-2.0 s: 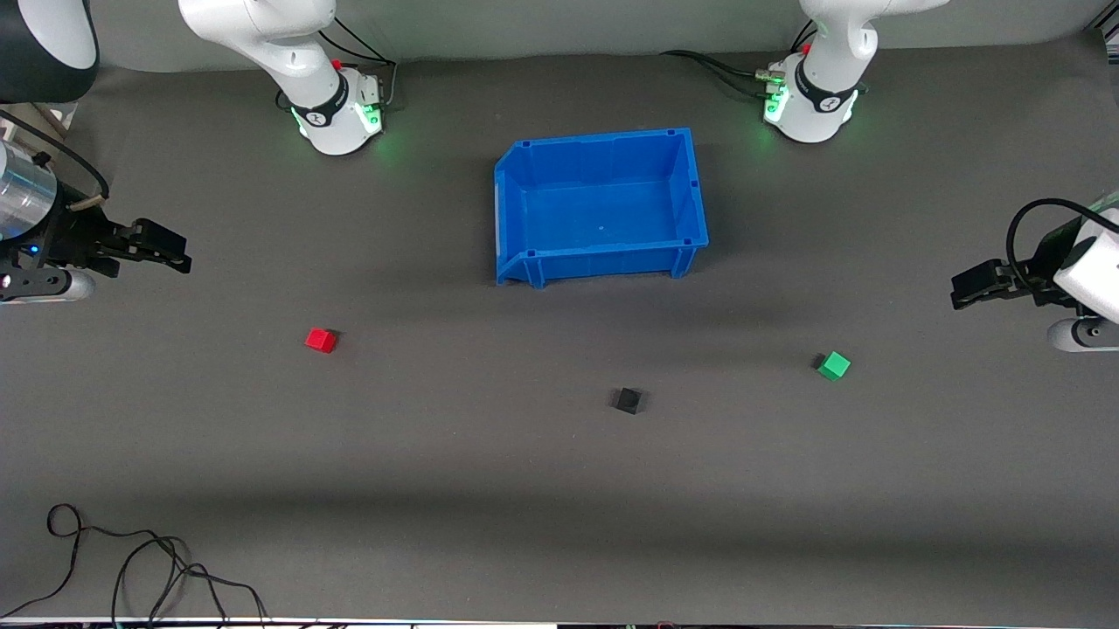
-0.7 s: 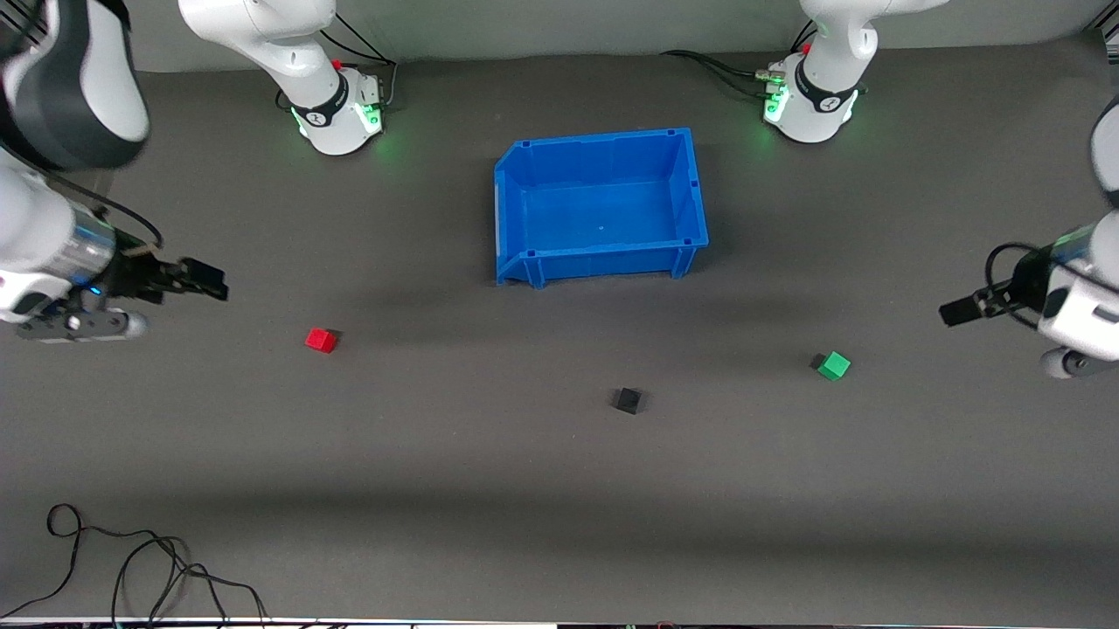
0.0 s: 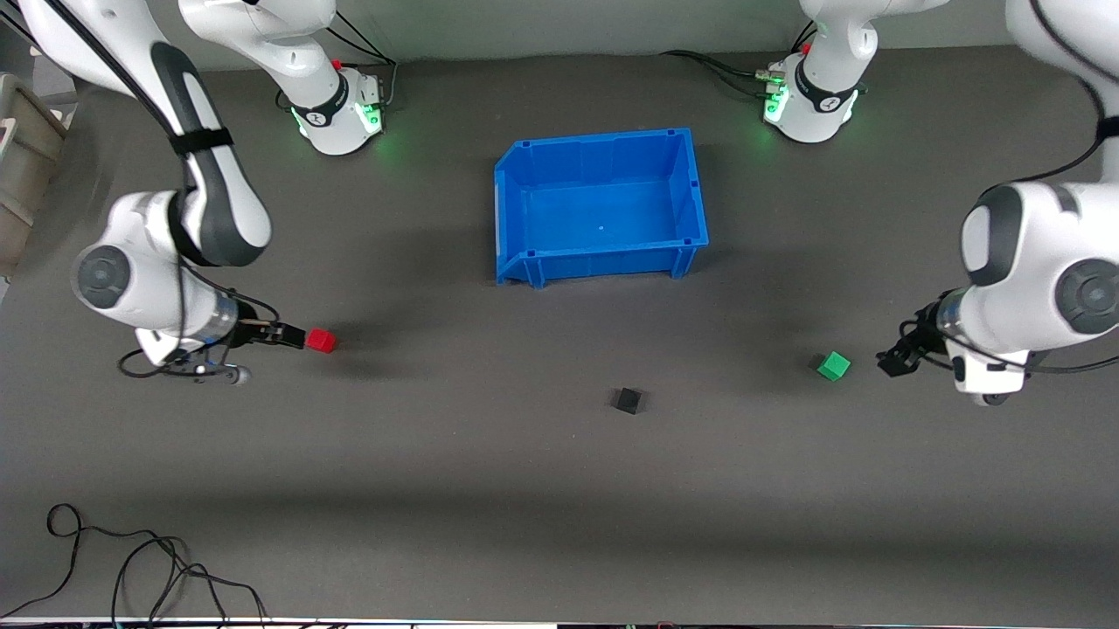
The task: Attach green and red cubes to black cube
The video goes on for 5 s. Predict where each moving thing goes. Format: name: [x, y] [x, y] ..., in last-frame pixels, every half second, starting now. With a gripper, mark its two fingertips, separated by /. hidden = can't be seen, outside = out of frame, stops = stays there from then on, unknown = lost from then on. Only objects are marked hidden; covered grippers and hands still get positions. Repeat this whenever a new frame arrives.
red cube: [320, 341] [323, 339] [324, 339] [324, 339] [324, 339] [346, 341] [418, 347] [502, 361] [549, 379] [560, 381] [569, 373]
green cube: [834, 365] [834, 365] [832, 365] [832, 365] [835, 368] [812, 380] [766, 394] [705, 385] [667, 396] [661, 407] [654, 411]
robot's left gripper: [884, 357]/[920, 318] [852, 382]/[879, 343] [831, 388]/[850, 356] [832, 379]/[842, 362] [843, 383]/[852, 365] [813, 398]/[819, 377] [773, 413]/[776, 392] [709, 398]/[713, 378] [670, 411]/[675, 393] [665, 426]/[669, 407] [658, 425]/[662, 407]
robot's right gripper: [253, 338]/[299, 344] [287, 337]/[328, 347] [300, 338]/[338, 351] [309, 342]/[337, 352] [314, 345]/[330, 351] [327, 345]/[340, 354] [415, 342]/[420, 359] [501, 354]/[500, 374] [550, 371]/[546, 390] [557, 375]/[553, 394] [568, 364]/[565, 383]

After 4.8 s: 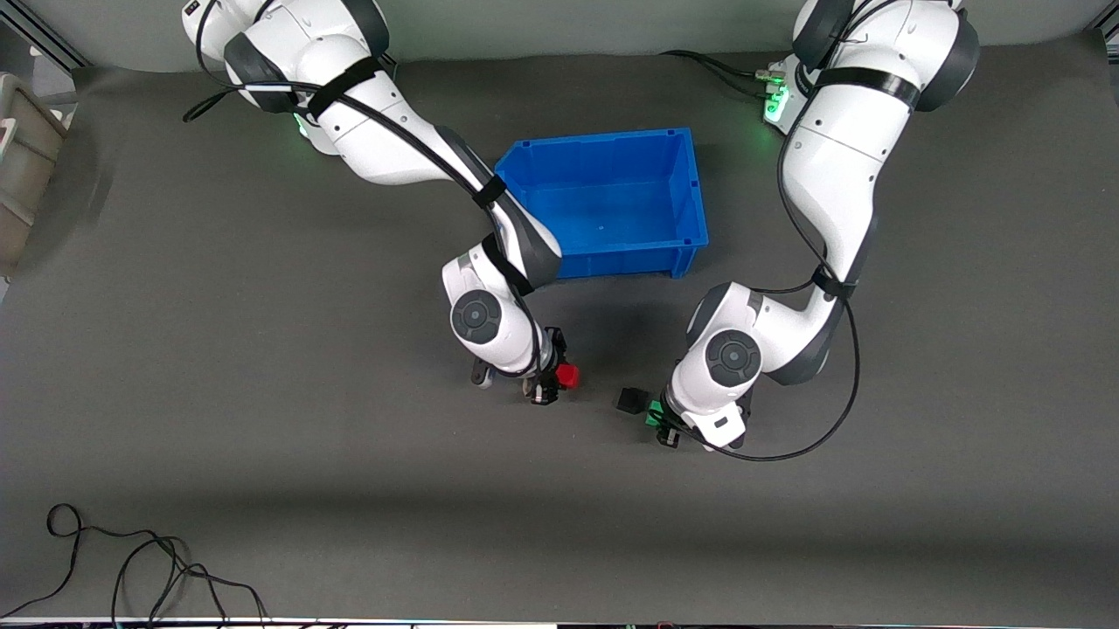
red cube: [566, 376] [574, 369] [578, 374] [582, 379] [582, 384] [584, 388] stops
green cube: [657, 412] [647, 407] [637, 398] [628, 390] [624, 388] [624, 388] [626, 393] stops
black cube: [633, 400] [629, 402] [618, 394] [607, 387] [605, 386] [605, 386] [607, 391] stops
robot's left gripper: [661, 428]/[666, 409] [652, 421]/[656, 403] [645, 417]/[649, 398] [633, 406]/[636, 387] [629, 403]/[632, 384] [628, 403]/[632, 384] [630, 406]/[634, 385] [634, 429]/[640, 384] [717, 428]/[737, 381] [815, 399]/[856, 364] [889, 327]/[948, 315]
robot's right gripper: [564, 368]/[561, 387] [571, 362]/[568, 380] [574, 362]/[571, 381] [579, 372]/[576, 391] [580, 377]/[577, 396] [582, 380]/[579, 399] [584, 384]/[581, 403] [589, 380]/[583, 414] [583, 367]/[584, 415] [474, 319]/[501, 369] [299, 256]/[346, 298]

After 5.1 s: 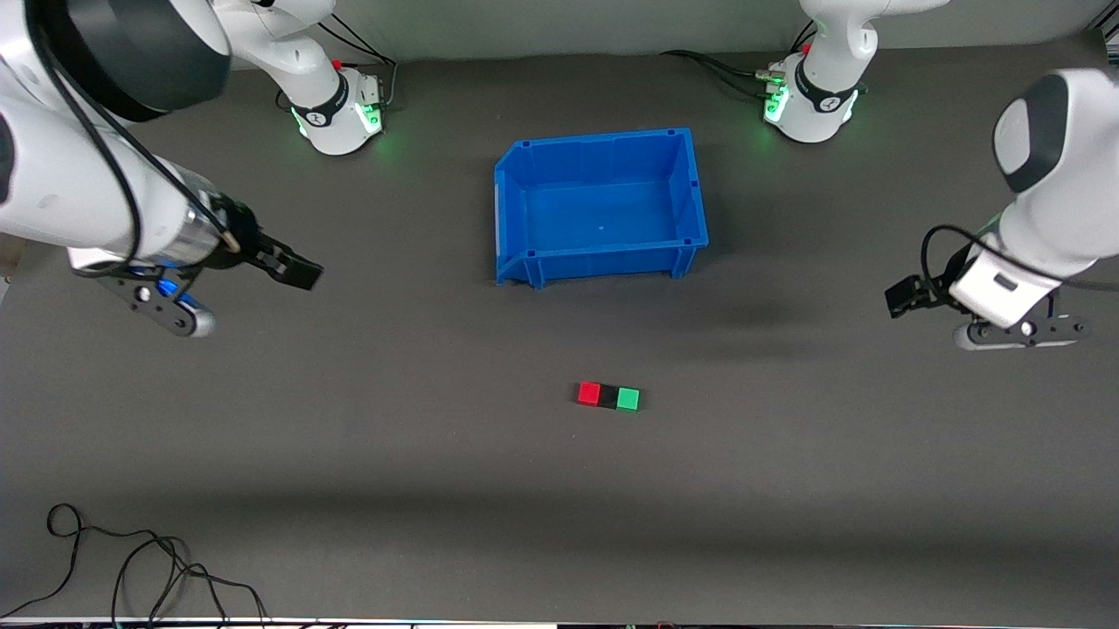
robot's left gripper: [894, 314]/[957, 309] [905, 287]/[971, 287] [917, 283]/[984, 281] [922, 285]/[988, 282] [922, 289]/[989, 287] [930, 297]/[996, 295] [924, 292]/[989, 291] [921, 288]/[987, 287] [922, 288]/[988, 287] [923, 289]/[989, 288] [932, 283]/[1002, 283]
robot's right gripper: [266, 238]/[320, 276] [187, 245]/[251, 262] [149, 254]/[209, 263] [146, 254]/[209, 254] [141, 261]/[204, 260] stops

